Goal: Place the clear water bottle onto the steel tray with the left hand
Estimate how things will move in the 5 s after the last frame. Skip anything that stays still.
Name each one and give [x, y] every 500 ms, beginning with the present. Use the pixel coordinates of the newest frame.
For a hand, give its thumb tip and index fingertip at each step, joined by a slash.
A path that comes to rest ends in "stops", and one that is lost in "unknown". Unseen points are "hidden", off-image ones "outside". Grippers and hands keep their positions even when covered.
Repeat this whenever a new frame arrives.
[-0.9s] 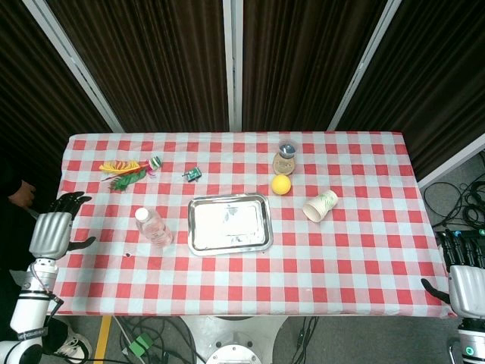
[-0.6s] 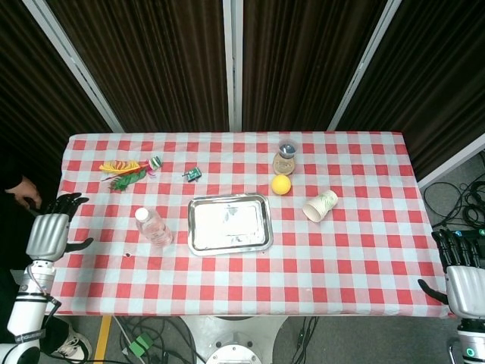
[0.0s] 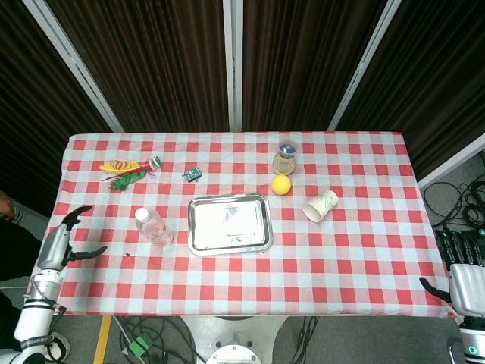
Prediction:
clear water bottle: [154, 227] [154, 227] [154, 227] [154, 227] [153, 226] [156, 196] [154, 181] [153, 193] [155, 174] [162, 175] [201, 206]
left robot hand: [107, 247]/[92, 206] [140, 243]/[120, 205] [158, 241]/[140, 202] [167, 242]/[152, 202] [169, 227]/[157, 207] [174, 199]/[162, 176] [174, 184]/[161, 161] [172, 196]/[160, 174] [175, 177]/[163, 154] [181, 178]/[170, 155] [217, 209]/[208, 187]

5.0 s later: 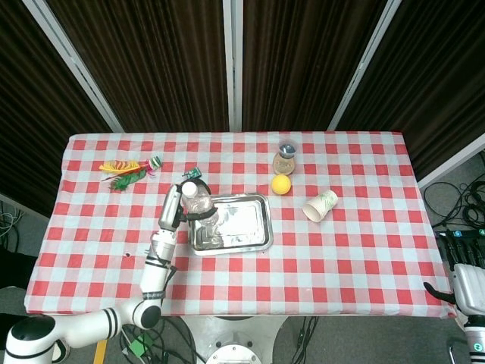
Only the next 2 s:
clear water bottle: [201, 206] [208, 217] [213, 221] stops
left robot hand: [217, 209]/[208, 187] [225, 220]/[216, 197] [229, 225]/[222, 196] [230, 217]/[219, 175] [215, 185]/[197, 133]

